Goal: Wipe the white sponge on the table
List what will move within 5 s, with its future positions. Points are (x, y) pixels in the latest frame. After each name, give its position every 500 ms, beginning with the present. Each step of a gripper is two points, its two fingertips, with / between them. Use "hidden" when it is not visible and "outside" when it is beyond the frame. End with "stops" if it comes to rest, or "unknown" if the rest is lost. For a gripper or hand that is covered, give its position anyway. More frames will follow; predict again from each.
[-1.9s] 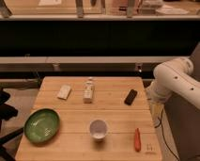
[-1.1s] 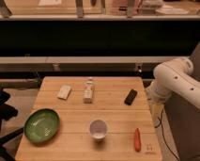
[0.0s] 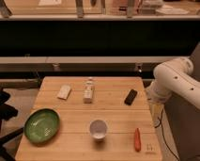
robot's right gripper: (154, 116)/(149, 94) (150, 113)/(143, 91) (142, 107)/(134, 86) (133, 103)/(124, 82) (129, 99)/(118, 80) (121, 96)/(110, 78) (115, 93)/(103, 76) (113, 91)/(100, 75) (109, 90)/(96, 75) (106, 89)/(92, 75) (105, 88)/(90, 75)

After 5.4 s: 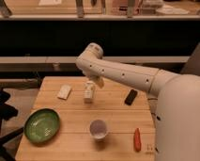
robot's right gripper: (102, 87)/(86, 75) (99, 87)/(83, 75) (96, 86)/(81, 75) (94, 86)/(77, 76) (91, 86)/(74, 76) (88, 86)/(72, 77) (87, 87)/(70, 78) (85, 88)/(69, 79) (84, 89)/(68, 81) (82, 89)/(66, 82) (81, 90)/(65, 84)

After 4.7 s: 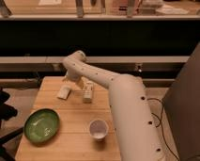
white sponge: (64, 92) (64, 92) (64, 92) (64, 92) (64, 92) (64, 92) (64, 92) (65, 92) (66, 93) (70, 94) (76, 95)
robot's right gripper: (82, 89)/(66, 83) (80, 91)/(63, 85) (78, 92)/(61, 87) (77, 94)/(61, 89) (77, 95)/(60, 90) (78, 95)/(61, 91) (78, 95)/(62, 91) (79, 96)/(63, 91) (80, 96)/(63, 92) (77, 96)/(67, 93) (80, 96)/(78, 95)

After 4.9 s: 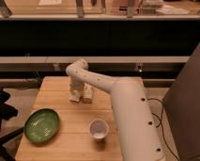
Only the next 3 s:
white sponge: (76, 95) (79, 97) (82, 99) (85, 101) (87, 103) (89, 104) (91, 106)
small white bottle: (89, 91) (92, 91) (94, 91) (97, 91) stops
robot's right gripper: (79, 96)/(75, 95) (83, 96)/(82, 96) (85, 100)/(84, 100) (88, 102)/(87, 102) (89, 104)/(88, 104) (90, 105)/(89, 105) (93, 106)/(92, 105)

